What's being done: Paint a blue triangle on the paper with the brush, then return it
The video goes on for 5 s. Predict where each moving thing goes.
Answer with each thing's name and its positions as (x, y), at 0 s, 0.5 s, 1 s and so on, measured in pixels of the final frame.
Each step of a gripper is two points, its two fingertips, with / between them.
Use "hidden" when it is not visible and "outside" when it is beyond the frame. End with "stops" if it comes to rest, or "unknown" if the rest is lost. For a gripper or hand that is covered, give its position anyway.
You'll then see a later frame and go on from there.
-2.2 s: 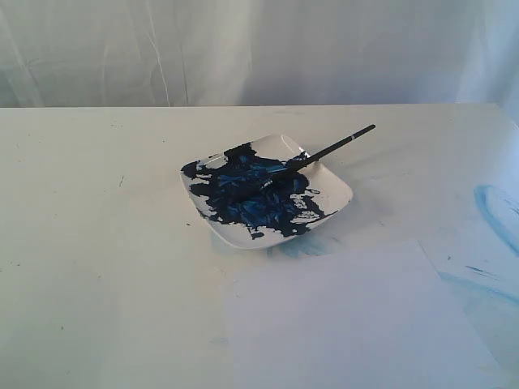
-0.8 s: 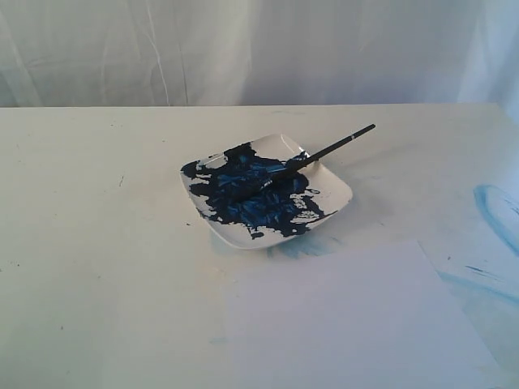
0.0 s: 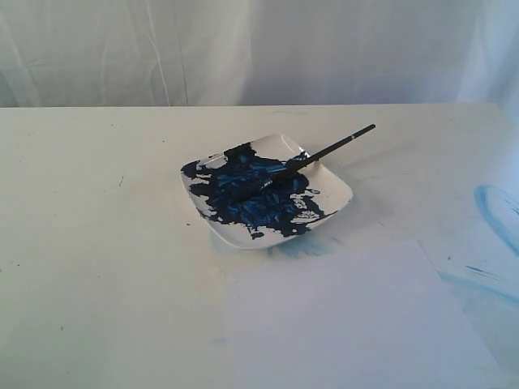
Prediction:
black paintbrush: (302, 165) (302, 165) (302, 165) (302, 165) (302, 165) (302, 165) (302, 165) (301, 163) (301, 157) (287, 130) (261, 91)
robot's right gripper: outside (361, 114)/(361, 114) (340, 125)/(352, 149) (326, 133)/(338, 156) (325, 138)/(335, 162) (325, 137)/(335, 161) (325, 134)/(335, 157) (330, 140)/(335, 152) (334, 142)/(336, 148) (322, 63)/(325, 68) (238, 1)/(245, 1)

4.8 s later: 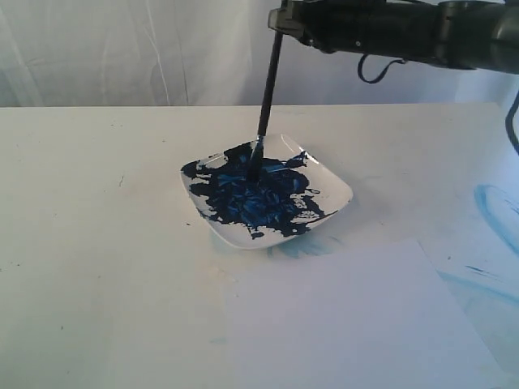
black paintbrush: (267, 100) (253, 77) (264, 63) (253, 71) (243, 96) (225, 87) (234, 88) (242, 90) (251, 76) (222, 68) (249, 72)
robot's right gripper: (269, 21)/(275, 23) outside outside outside (219, 17)/(226, 14) outside outside outside outside outside outside

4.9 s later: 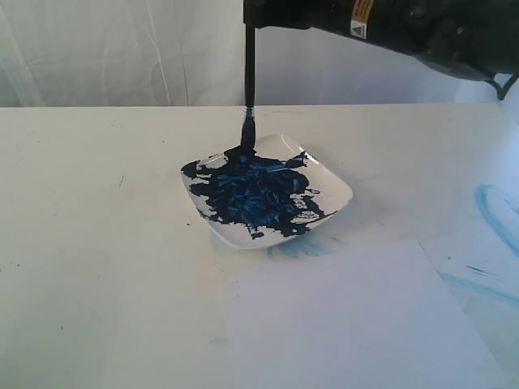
black paintbrush: (250, 70) (247, 80) (246, 87) (246, 87) (246, 79) (246, 71) (320, 79) (422, 94) (434, 95) (453, 98) (454, 102)
robot's left gripper: outside outside outside outside outside outside outside outside outside outside (69, 188)/(71, 189)
robot's right gripper: outside (268, 19)/(275, 19) (247, 46)/(253, 45) (243, 36)/(249, 35) (238, 55)/(244, 54) outside outside outside outside outside outside

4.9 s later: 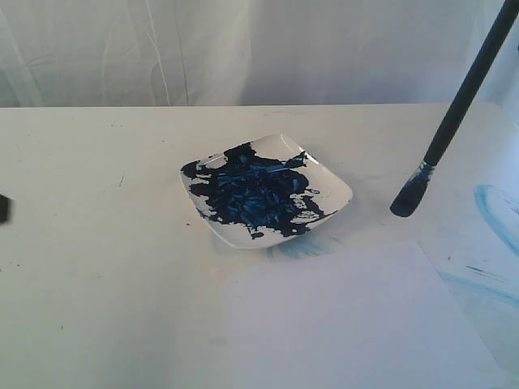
black paintbrush: (462, 102) (420, 103) (391, 110) (389, 135) (349, 147) (325, 156) (324, 155) (320, 155) (295, 167) (282, 173) (283, 174)
robot's left gripper: outside (243, 273)/(245, 275) (278, 319)/(280, 321) (273, 352)/(275, 354) (270, 363)/(273, 365) (269, 360)/(271, 362) (269, 364)/(272, 367) stops
robot's right gripper: outside (425, 6)/(437, 5) (409, 24)/(414, 21) (392, 49)/(397, 46) (334, 98)/(338, 94) (308, 114)/(312, 109) (308, 113)/(312, 108) (309, 109)/(313, 103) (269, 137)/(272, 130) (261, 141)/(265, 133) (262, 141)/(266, 134)

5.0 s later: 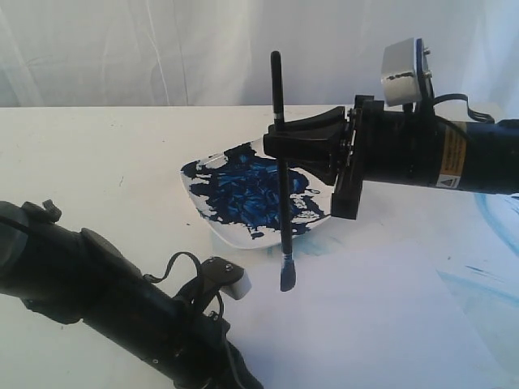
black paintbrush: (283, 174) (284, 156) (295, 172) (299, 182) (300, 184) (310, 182) (323, 180) (339, 177) (343, 147) (336, 124) (305, 158)
robot's right gripper: (262, 141)/(266, 134) (267, 119)/(271, 113) (286, 131)/(291, 126) (284, 145)/(290, 140) (286, 146)/(291, 141) (287, 148)/(293, 143) (296, 146)/(302, 140) (317, 145)/(324, 139) (324, 129)/(331, 122) (316, 94)/(323, 85) (283, 125)/(288, 116)

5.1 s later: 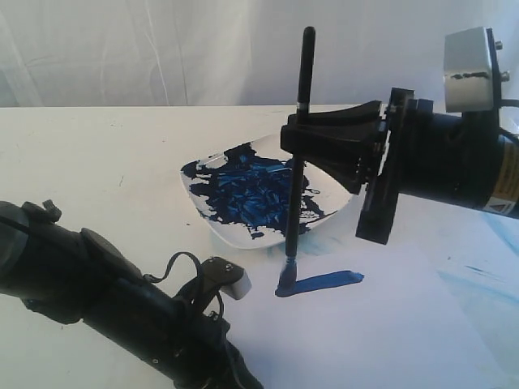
black paintbrush: (298, 165) (287, 175) (275, 186) (267, 194) (267, 197) (267, 198) (269, 201) (269, 203) (271, 205) (280, 212) (289, 213)
robot's right gripper: (279, 132)/(284, 124) (258, 139)/(262, 130) (244, 166)/(248, 156) (244, 171)/(248, 161) (244, 174)/(248, 165) (244, 174)/(248, 165) (246, 182)/(250, 173) (246, 183)/(250, 175) (248, 184)/(252, 176) (257, 195)/(261, 186) (267, 196)/(271, 187)

